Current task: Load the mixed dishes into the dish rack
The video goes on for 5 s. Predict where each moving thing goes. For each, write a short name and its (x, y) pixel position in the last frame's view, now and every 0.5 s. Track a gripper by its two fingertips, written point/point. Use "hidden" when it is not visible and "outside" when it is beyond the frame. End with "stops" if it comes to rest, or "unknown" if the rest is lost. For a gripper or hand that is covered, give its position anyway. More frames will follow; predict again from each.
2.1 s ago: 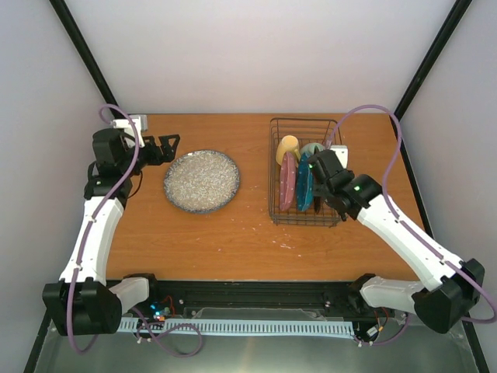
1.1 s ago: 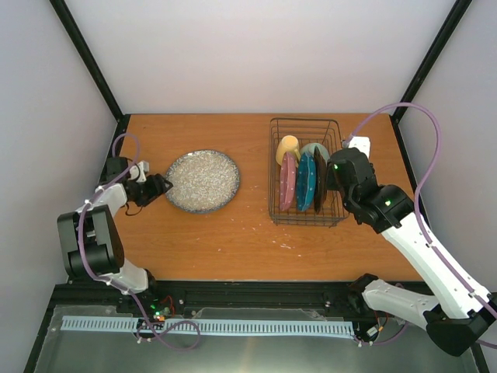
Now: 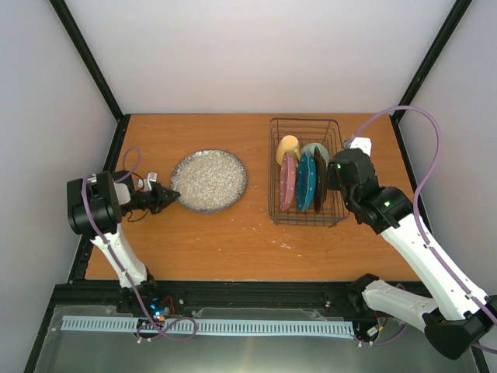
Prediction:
large speckled plate: (209, 181) (206, 172) (203, 140) (209, 132) (210, 137) (208, 126) (207, 124) (214, 128) (220, 130) (223, 137) (252, 133)
robot's left gripper: (179, 196)/(179, 195) (176, 186)/(176, 185) (169, 158)/(169, 157) (166, 145)/(166, 145) (167, 148)/(168, 148) (163, 135)/(163, 135) (162, 132)/(162, 132) (169, 134)/(169, 134) (177, 136)/(178, 136) (175, 134)/(178, 134) (138, 117)/(160, 116)
robot's right gripper: (335, 162)/(357, 164) (331, 159)/(349, 160) (295, 156)/(319, 155) (259, 146)/(273, 146) (258, 140)/(266, 141) (273, 142)/(283, 141) (270, 142)/(278, 143) (262, 139)/(265, 140) (247, 139)/(248, 139) (244, 143)/(245, 143) (263, 141)/(265, 142)

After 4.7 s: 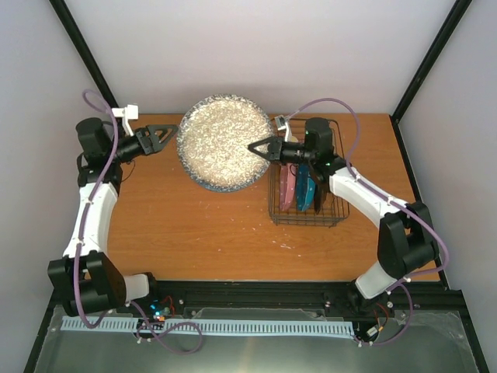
large speckled plate: (225, 143) (275, 124) (342, 118) (363, 142) (350, 162) (342, 167) (337, 173) (334, 175) (334, 177) (333, 177) (329, 177)
robot's left gripper: (167, 129)/(177, 128) (120, 116)/(148, 113) (126, 128)/(152, 122) (130, 130)/(155, 124) (131, 132)/(156, 127) (132, 134)/(157, 128) (133, 135)/(157, 129) (133, 136)/(158, 130) (134, 137)/(159, 131) (135, 138)/(159, 132) (136, 141)/(160, 135)
robot's right gripper: (249, 146)/(250, 147) (281, 131)/(284, 132) (365, 130)/(370, 130) (368, 158)/(373, 159) (358, 169)/(363, 170) (351, 176)/(355, 177) (344, 178)/(348, 179) (341, 182)/(345, 182) (333, 176)/(349, 178) (339, 172)/(350, 173) (328, 166)/(340, 167)

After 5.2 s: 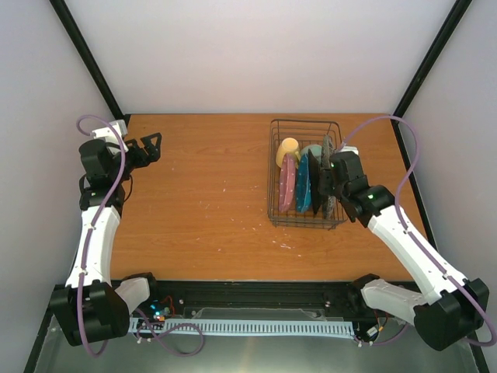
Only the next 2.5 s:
robot's right gripper: (324, 173)/(343, 175) (332, 163)/(361, 168) (347, 150)/(379, 156) (357, 152)/(392, 159) (344, 142)/(378, 150) (334, 134)/(366, 141)

